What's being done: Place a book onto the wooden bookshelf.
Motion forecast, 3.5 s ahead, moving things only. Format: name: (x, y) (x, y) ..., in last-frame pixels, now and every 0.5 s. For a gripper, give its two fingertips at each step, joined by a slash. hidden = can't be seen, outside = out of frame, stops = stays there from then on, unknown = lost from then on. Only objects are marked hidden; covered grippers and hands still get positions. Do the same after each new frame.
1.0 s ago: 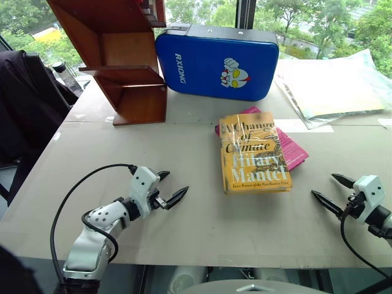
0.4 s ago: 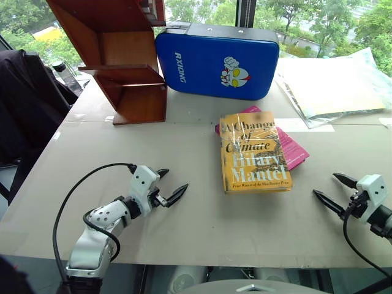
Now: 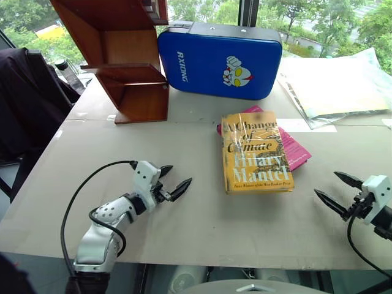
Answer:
yellow paperback book: (254, 152) (254, 152) (261, 152) (257, 94) (252, 36) (202, 44) (153, 49) (115, 52)
left gripper: (173, 165)/(192, 178) (216, 160)/(230, 165) (230, 165)/(238, 163) (224, 110)/(225, 105) (217, 55)/(212, 47) (171, 55)/(167, 46) (125, 58)/(122, 47) (86, 62)/(76, 38)
right gripper: (314, 189)/(334, 172) (328, 202)/(341, 172) (322, 199)/(336, 169) (319, 183)/(333, 154) (316, 168)/(329, 138) (320, 140)/(327, 112) (328, 113)/(328, 85) (331, 92)/(330, 67)

